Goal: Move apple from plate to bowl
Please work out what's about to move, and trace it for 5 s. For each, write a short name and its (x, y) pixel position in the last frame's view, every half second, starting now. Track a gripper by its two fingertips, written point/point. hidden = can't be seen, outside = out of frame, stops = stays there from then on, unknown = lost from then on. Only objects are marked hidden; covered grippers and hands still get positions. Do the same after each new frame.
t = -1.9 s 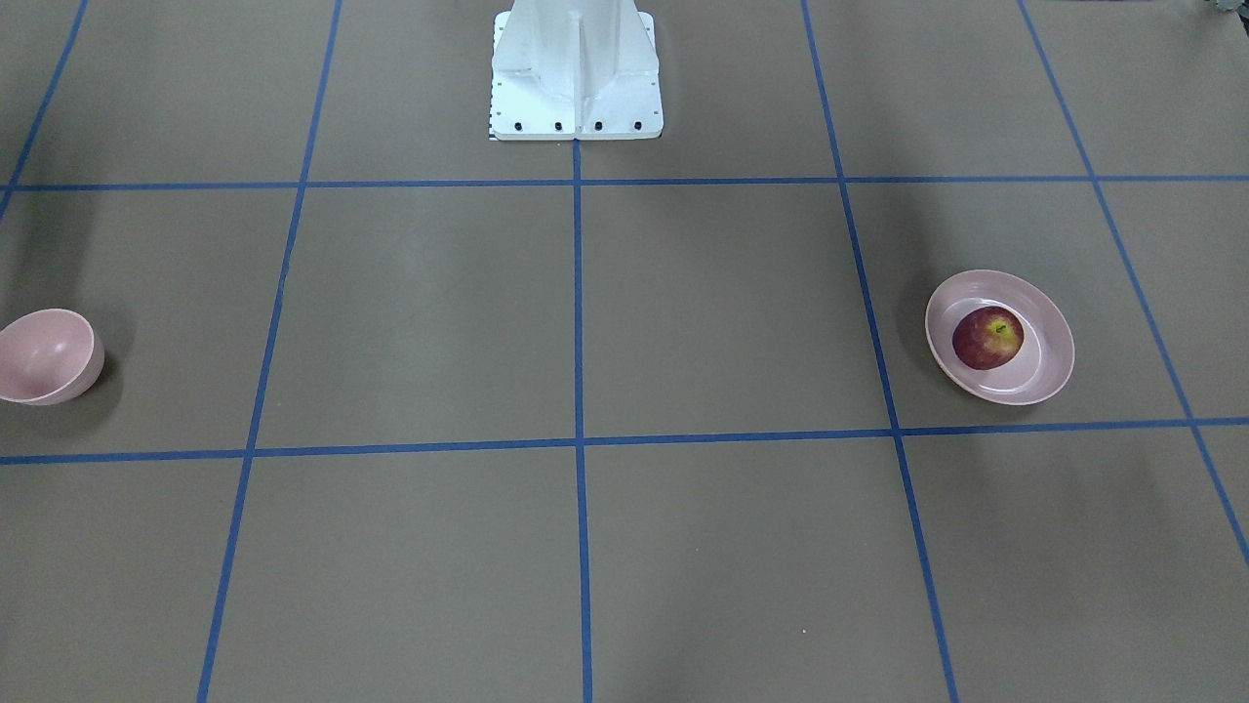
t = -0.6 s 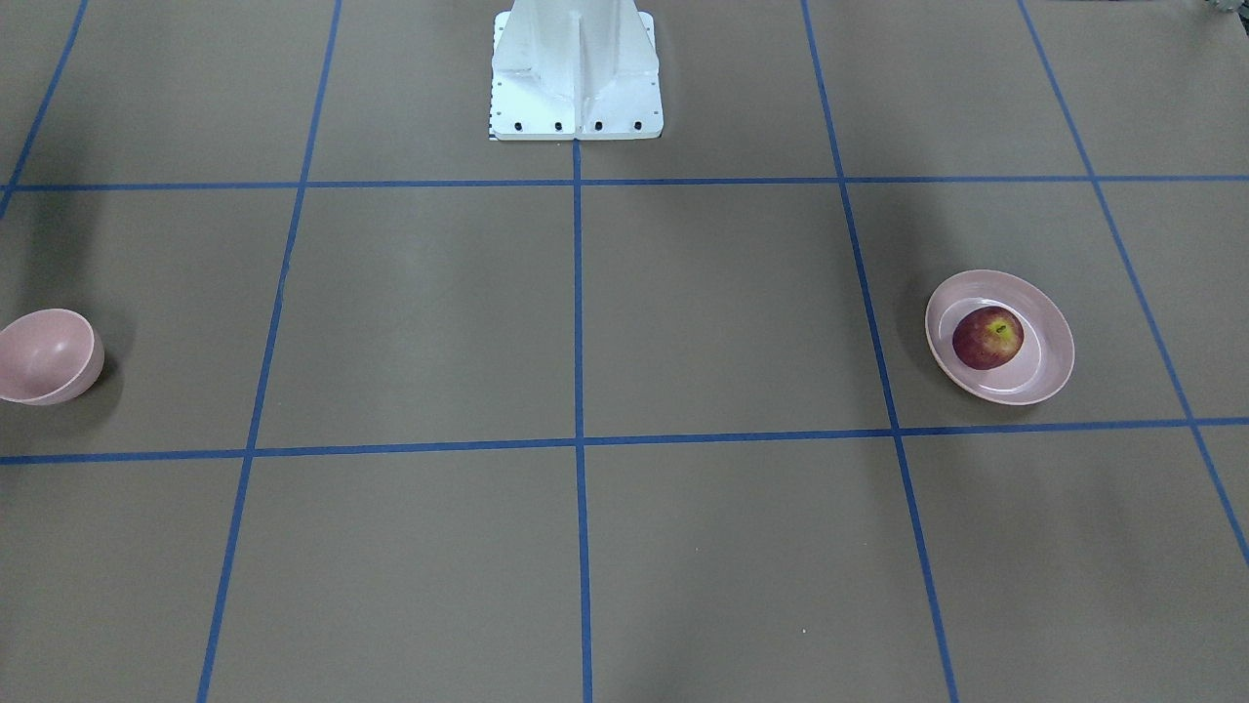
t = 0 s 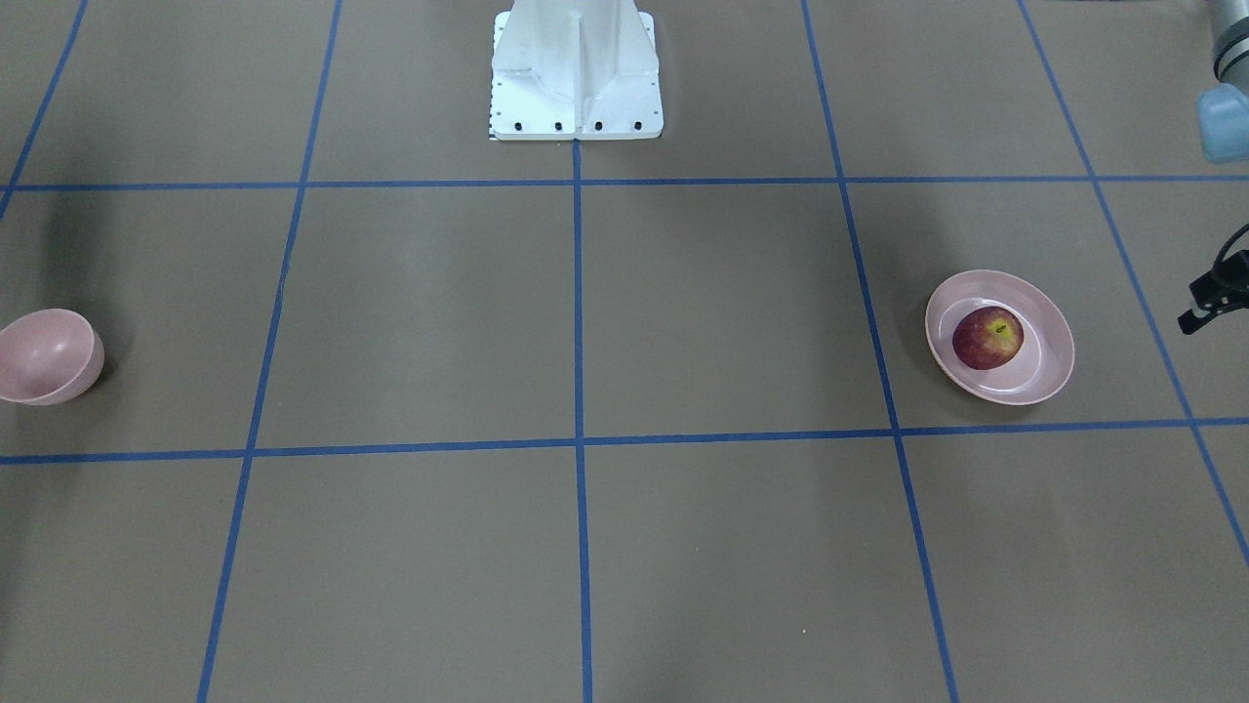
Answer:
small pink bowl: (47, 357) (47, 357) (53, 355) (72, 348) (89, 340) (107, 332) (124, 324) (173, 319) (242, 318) (310, 316) (379, 322)
robot's left gripper: outside/(1186, 329) (1192, 355)/(1119, 344) (1185, 360)/(1112, 348) (1171, 357)/(1099, 347) (1118, 349)/(1050, 342) (1069, 352)/(1001, 348) (1041, 346)/(975, 342) (1037, 344)/(972, 341) (1024, 343)/(960, 339) (1012, 341)/(951, 337) (1009, 332)/(952, 329)
robot's right gripper: outside (11, 370)/outside (41, 374)/outside (44, 368)/(36, 370) (37, 360)/(34, 360) (40, 343)/(37, 344) (61, 336)/(58, 337) (141, 336)/(138, 336) (202, 333)/(199, 333) (271, 331)/(268, 332) (337, 324)/(334, 324)

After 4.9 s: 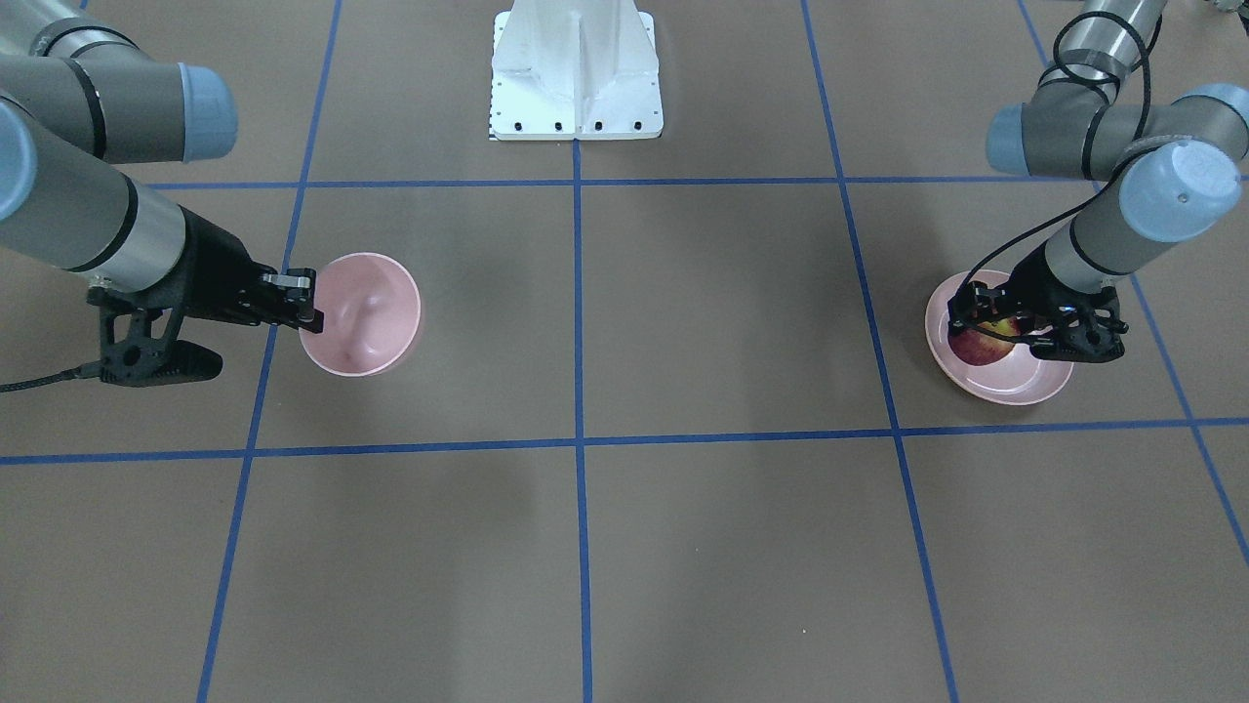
small pink bowl: (361, 314) (431, 343) (501, 372) (556, 380) (589, 383) (593, 388) stops
red and yellow apple: (982, 334) (950, 331) (919, 329) (860, 316) (808, 306) (778, 305) (717, 309) (634, 331) (592, 378) (593, 389) (594, 391)
robot's left gripper: (1008, 336)/(952, 332) (990, 324)/(930, 323) (950, 323)/(887, 325) (889, 309)/(826, 311) (840, 299)/(777, 300) (827, 297)/(764, 297) (737, 294)/(674, 298) (646, 336)/(581, 342) (618, 369)/(554, 377) (618, 377)/(556, 385) (626, 383)/(563, 394)
robot's right gripper: (319, 325)/(316, 326) (386, 335)/(382, 335) (454, 379)/(451, 380) (518, 395)/(515, 396) (548, 397)/(545, 398) (557, 409)/(525, 415) (487, 421)/(412, 430) (328, 417)/(243, 426) (235, 402)/(148, 410) (196, 403)/(107, 408) (187, 394)/(98, 400)

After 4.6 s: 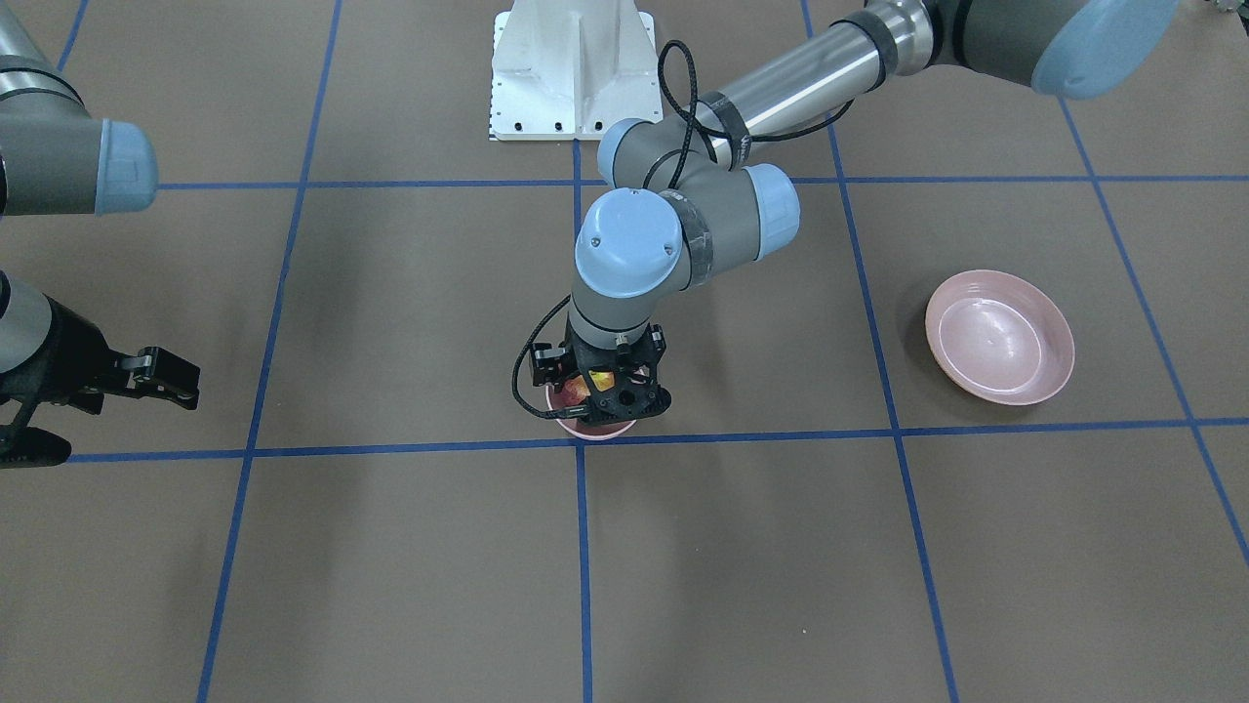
robot's left gripper: (618, 378)/(557, 386) (631, 384)/(562, 395) (687, 392)/(615, 397) (845, 388)/(770, 382) (1104, 377)/(1021, 366) outside outside outside outside outside outside
robot's right gripper: (194, 401)/(105, 406) (181, 395)/(91, 400) (97, 396)/(3, 399) outside outside outside outside outside stops

